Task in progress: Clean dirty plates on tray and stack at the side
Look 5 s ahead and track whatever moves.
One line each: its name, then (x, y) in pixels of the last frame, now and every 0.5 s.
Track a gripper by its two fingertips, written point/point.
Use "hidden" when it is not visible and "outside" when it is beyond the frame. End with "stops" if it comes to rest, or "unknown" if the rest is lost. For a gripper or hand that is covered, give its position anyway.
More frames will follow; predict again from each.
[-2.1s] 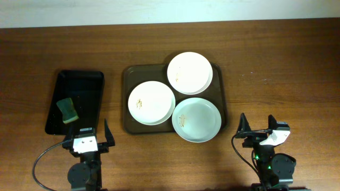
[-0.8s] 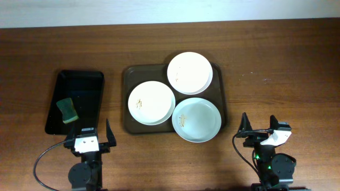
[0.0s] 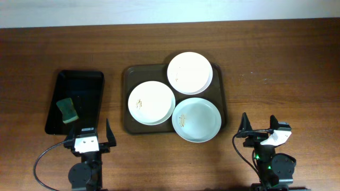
green and yellow sponge: (67, 110) (67, 110) (67, 110) hidden hidden (67, 110) (72, 104) (81, 93) (125, 77) (132, 86) (139, 89)
robot's left gripper: (76, 124)/(106, 120) (76, 124)/(106, 120) (72, 120)/(104, 117) (91, 92)/(118, 94) (64, 111)/(91, 98) (61, 110)/(71, 104) (70, 113)/(70, 113) (79, 90)/(79, 90) (124, 76)/(124, 76) (130, 79)/(130, 79) (141, 92)/(141, 92)
robot's right gripper: (245, 114)/(270, 116) (245, 114)/(271, 116) (247, 113)/(274, 114) (250, 89)/(280, 94) (237, 93)/(263, 97) (237, 99)/(261, 103) (237, 98)/(260, 102) (187, 69)/(202, 69) (167, 96)/(176, 97) (169, 101)/(172, 102) (170, 100)/(170, 100)

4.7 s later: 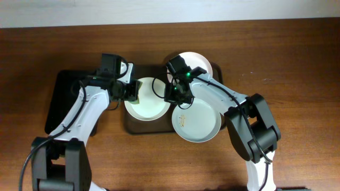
green and yellow sponge: (135, 92) (141, 87) (140, 97) (144, 98) (137, 101) (131, 92) (133, 84) (134, 81) (135, 80) stops
cream white plate: (148, 99) (148, 96) (148, 101) (148, 101) (147, 100) (147, 99) (155, 95) (169, 77) (178, 78) (212, 85) (246, 87)
robot's left gripper: (135, 92)/(135, 92) (150, 94)/(150, 94) (135, 95)/(135, 95) (134, 99)/(134, 99) (142, 94)/(142, 94) (133, 82)/(133, 82) (135, 81)/(135, 81) (134, 78)/(134, 78) (136, 79)/(136, 79) (136, 77)/(136, 77) (137, 76)/(137, 76)
robot's right gripper: (170, 101)/(170, 101) (171, 100)/(171, 100) (170, 100)/(170, 100) (170, 100)/(170, 100) (170, 100)/(170, 100) (169, 99)/(169, 99) (166, 105)/(166, 105) (201, 78)/(201, 78) (190, 74)/(190, 74) (262, 74)/(262, 74) (267, 96)/(271, 98)

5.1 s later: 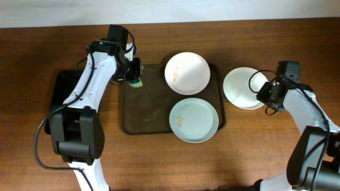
green and yellow sponge: (136, 79) (136, 79) (135, 80) (135, 89) (135, 99) (134, 104) (140, 107) (143, 103) (133, 95) (130, 87) (131, 84)
light blue plate: (194, 120) (194, 120) (184, 120) (166, 114) (150, 109) (148, 109) (148, 108) (147, 107) (146, 108) (148, 109) (150, 110)
robot's left gripper: (137, 76)/(137, 76) (137, 76)/(137, 76) (137, 77)/(137, 77) (129, 82)/(129, 82) (138, 98)/(138, 98) (149, 116)/(149, 116) (135, 98)/(135, 98) (144, 107)/(144, 107) (130, 101)/(130, 101) (131, 83)/(131, 83) (130, 81)/(130, 81)
robot's right gripper: (262, 97)/(271, 102) (216, 111)/(225, 114) (207, 119)/(207, 119) (180, 109)/(180, 109) (172, 110)/(172, 110) (172, 110)/(172, 110) (171, 109)/(171, 109) (170, 110)/(170, 110) (170, 109)/(170, 109) (187, 105)/(187, 105) (166, 112)/(176, 113)

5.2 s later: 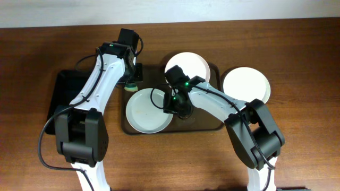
green and yellow sponge: (131, 84) (132, 83) (132, 82) (132, 82) (132, 82) (132, 81) (133, 81) (133, 81) (141, 85) (146, 93) (146, 95)
light blue plate: (150, 110) (177, 99) (178, 83) (199, 83) (224, 85) (245, 86) stops
pale pink plate: (188, 73) (188, 73) (188, 73) (188, 73) (188, 73) (187, 75) (185, 85) (182, 95) (163, 102) stops
robot's left gripper: (132, 80)/(132, 80) (132, 80)/(132, 80) (132, 79)/(132, 79) (133, 78)/(133, 78) (133, 77)/(133, 77) (133, 77)/(133, 77) (133, 77)/(133, 77) (133, 77)/(133, 77) (146, 85)/(146, 85) (148, 91)/(148, 91) (149, 89)/(149, 89)
robot's right gripper: (165, 111)/(172, 113) (195, 100)/(195, 100) (194, 88)/(194, 88) (202, 95)/(202, 95) (275, 84)/(275, 84) (251, 82)/(263, 90) (202, 77)/(210, 79) (203, 98)/(203, 98) (184, 94)/(185, 94) (183, 94)/(188, 95) (181, 98)/(186, 99)

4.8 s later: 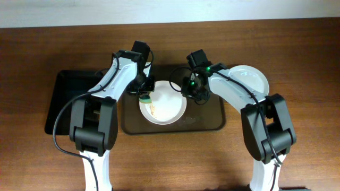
green and yellow sponge: (146, 95) (146, 94) (146, 93) (147, 92) (149, 91) (152, 92) (144, 88) (132, 82) (121, 77) stops
pale pink plate: (163, 102) (160, 97) (157, 92) (156, 92) (156, 92) (156, 92) (171, 86) (192, 77) (213, 69) (215, 61) (242, 74)
robot's left gripper: (148, 94)/(148, 94) (146, 88)/(146, 88) (147, 91)/(147, 91) (147, 99)/(147, 99) (141, 88)/(141, 88) (156, 93)/(156, 93) (133, 86)/(133, 86) (118, 72)/(118, 72) stops
robot's right gripper: (183, 95)/(188, 96) (179, 98)/(179, 98) (178, 98)/(178, 98) (178, 97)/(178, 97) (177, 97)/(177, 97) (176, 98)/(177, 98) (176, 98)/(176, 98) (221, 86)/(221, 86) (242, 77)/(242, 77) (233, 73)/(233, 73) (268, 81)/(268, 81)

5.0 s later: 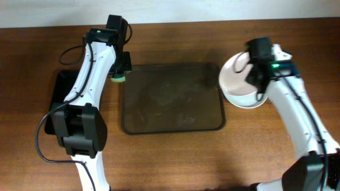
green and yellow sponge: (118, 76) (110, 77) (71, 92) (76, 105) stops
pale pink plate: (242, 74) (245, 84) stops
robot's left gripper: (118, 71)/(118, 71) (109, 73)/(109, 73) (73, 95)/(73, 94) (61, 102)/(84, 91) (61, 102)/(84, 91) (61, 102)/(84, 91) (61, 102)/(84, 90) (61, 102)/(84, 90) (56, 97)/(80, 85) (13, 86)/(48, 66) (61, 117)/(90, 107)
robot's right gripper: (268, 81)/(268, 81) (257, 90)/(271, 97) (251, 84)/(266, 92) (253, 83)/(268, 90) (271, 93)/(300, 107) (265, 96)/(298, 100) (244, 110)/(272, 109) (240, 115)/(266, 115) stops

